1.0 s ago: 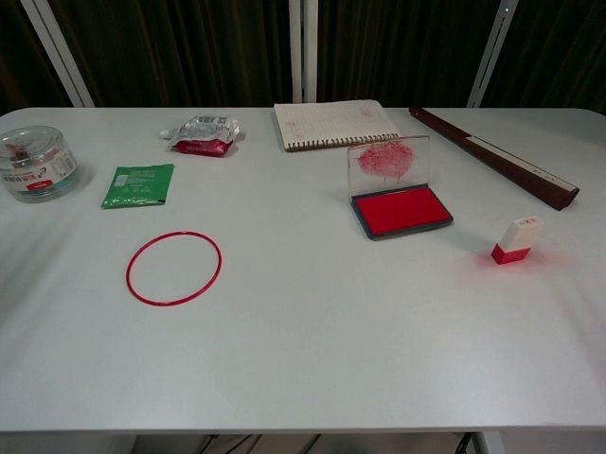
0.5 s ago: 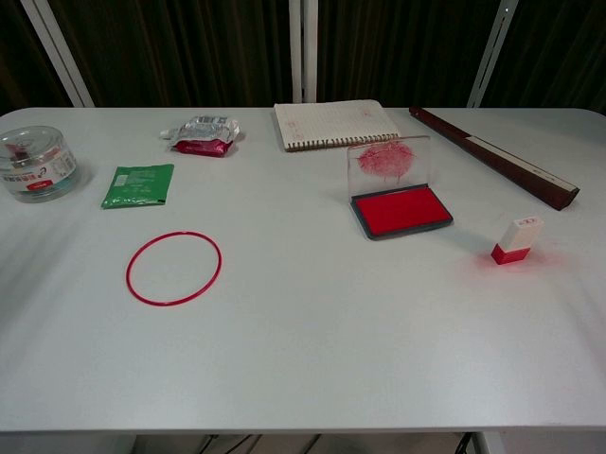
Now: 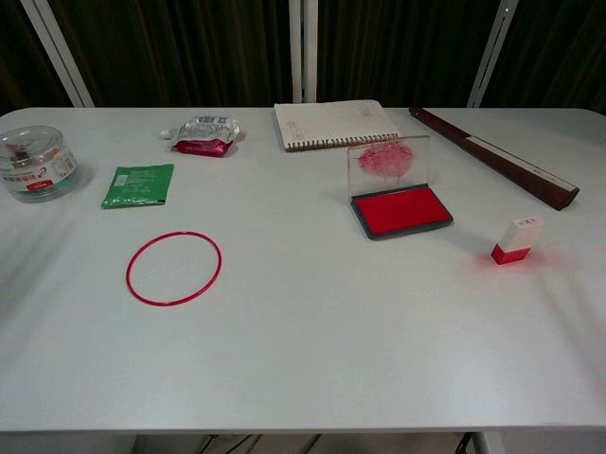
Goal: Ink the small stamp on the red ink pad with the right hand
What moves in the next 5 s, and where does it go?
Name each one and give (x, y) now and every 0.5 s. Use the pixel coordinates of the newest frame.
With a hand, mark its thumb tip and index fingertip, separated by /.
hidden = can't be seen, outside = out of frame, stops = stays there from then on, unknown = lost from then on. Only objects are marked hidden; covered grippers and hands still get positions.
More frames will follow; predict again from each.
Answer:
small white stamp with red base: (517, 240) (517, 240) (517, 240) (517, 240) (517, 240) (517, 240) (522, 230) (473, 192) (429, 195) (421, 197) (419, 189)
right robot hand: outside (592, 223)/(542, 135) (535, 251)/(487, 184) (526, 248)/(501, 214) (518, 245)/(504, 223) (516, 245)/(507, 228) (518, 236)/(512, 219) (470, 196)/(464, 180) (423, 199)/(418, 184) (416, 201)/(409, 187) (413, 194)/(406, 180)

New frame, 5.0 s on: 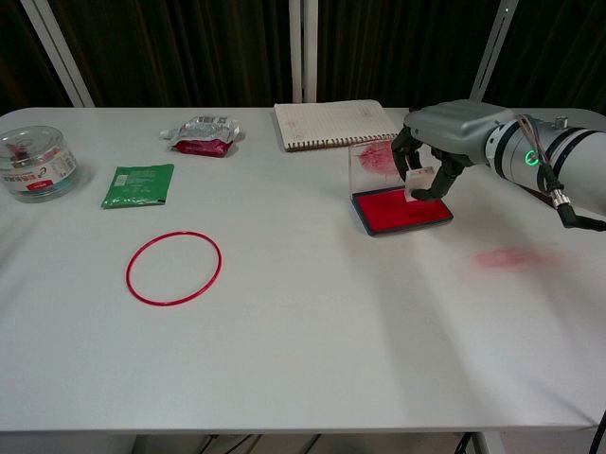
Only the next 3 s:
small white stamp with red base: (419, 189) (485, 197) (533, 240) (525, 245) (523, 245) stops
right robot hand: (413, 194)/(406, 180) (479, 202)/(472, 187) (528, 245)/(522, 229) (521, 250)/(514, 235) (520, 251)/(511, 235) (539, 246)/(513, 209) (604, 221)/(551, 114)

